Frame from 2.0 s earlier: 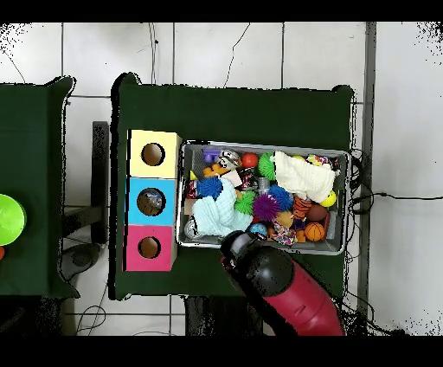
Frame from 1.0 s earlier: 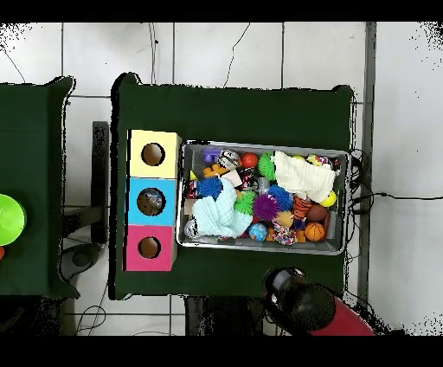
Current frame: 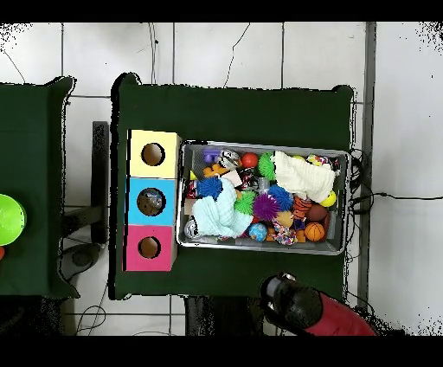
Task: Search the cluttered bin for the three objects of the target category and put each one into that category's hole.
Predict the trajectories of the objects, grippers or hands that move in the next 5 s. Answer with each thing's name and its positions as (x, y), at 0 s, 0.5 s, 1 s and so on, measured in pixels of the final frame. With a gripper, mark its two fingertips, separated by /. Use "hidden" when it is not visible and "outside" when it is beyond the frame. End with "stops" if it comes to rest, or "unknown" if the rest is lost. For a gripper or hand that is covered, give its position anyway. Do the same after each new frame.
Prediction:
gripper: (281, 283)/(275, 296) (285, 294)/(279, 307) (286, 299)/(281, 312) (290, 292)/(286, 304) (294, 282)/(291, 294) (296, 268)/(293, 280) (300, 263)/(297, 275) (302, 259)/(299, 271) (293, 263)/(289, 275) (294, 268)/(289, 281) (297, 266)/(293, 280)

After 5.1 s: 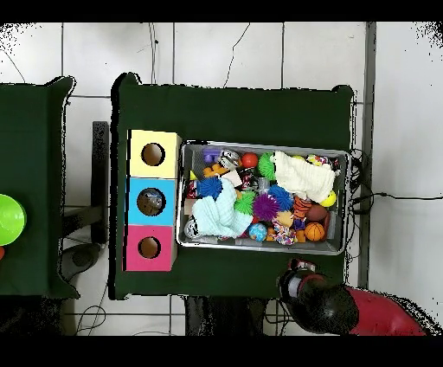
gripper: (294, 265)/(291, 279) (285, 254)/(284, 268) (292, 240)/(290, 254) (299, 231)/(296, 244) (310, 224)/(307, 237) (314, 223)/(311, 236) (315, 224)/(312, 237) (312, 223)/(309, 236) (308, 223)/(306, 236) (279, 216)/(279, 230) (263, 214)/(262, 227)

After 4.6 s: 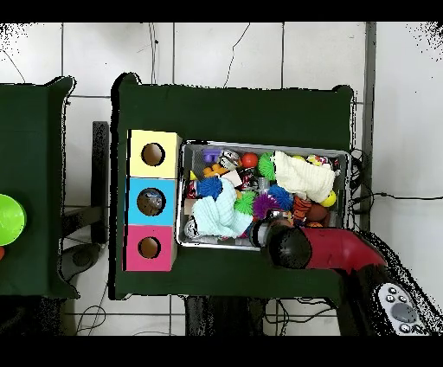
gripper: (274, 215)/(274, 229) (265, 215)/(264, 228) (281, 221)/(279, 234) (287, 226)/(284, 239) (287, 226)/(284, 238) (287, 226)/(284, 238) (287, 225)/(285, 238) (290, 220)/(287, 233) (303, 212)/(300, 225) (311, 204)/(307, 217) (312, 202)/(308, 215)

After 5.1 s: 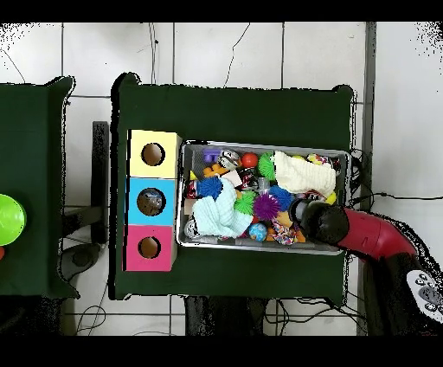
light blue cloth: (221, 211) (221, 211) (221, 211) (221, 211) (221, 211) (221, 211) (220, 212) (218, 212) (216, 211) (211, 207) (209, 205)
gripper: (312, 202)/(308, 215) (311, 202)/(307, 215) (295, 191)/(292, 203) (265, 176)/(261, 189) (231, 162)/(226, 174) (214, 162)/(209, 175) (219, 178)/(215, 191) (235, 191)/(231, 203) (224, 191)/(219, 203) (215, 183)/(209, 194) (213, 178)/(207, 190)

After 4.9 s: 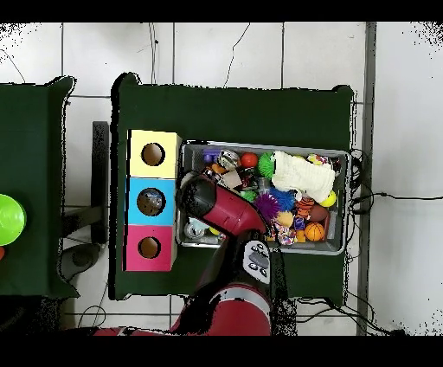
light blue cloth: (209, 205) (209, 205) (209, 205) (211, 208) (257, 221) (298, 237) (307, 243) stops
blue spiky ball: hidden hidden hidden hidden (275, 207) (318, 226) (320, 226) (320, 225) (319, 225) (319, 225) hidden
purple spiky ball: (267, 206) (267, 206) (267, 206) (269, 206) (281, 213) (292, 220) (292, 221) (289, 221) stops
gripper: (213, 178)/(207, 190) (216, 181)/(211, 189) (211, 184)/(211, 184) (235, 193)/(235, 193) (309, 224)/(309, 224) (341, 243)/(341, 243) (329, 233)/(329, 233) (319, 222)/(319, 225) (318, 217)/(319, 230) (316, 216)/(317, 229) (308, 212)/(310, 225)

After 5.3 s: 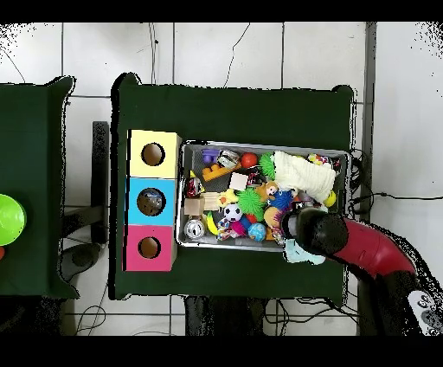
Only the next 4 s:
gripper: (297, 209)/(299, 222) (282, 207)/(284, 222) (283, 197)/(285, 212) (283, 185)/(284, 199) (286, 185)/(287, 199) (319, 177)/(319, 191) (348, 174)/(349, 188) (346, 168)/(347, 182) (332, 158)/(333, 172)

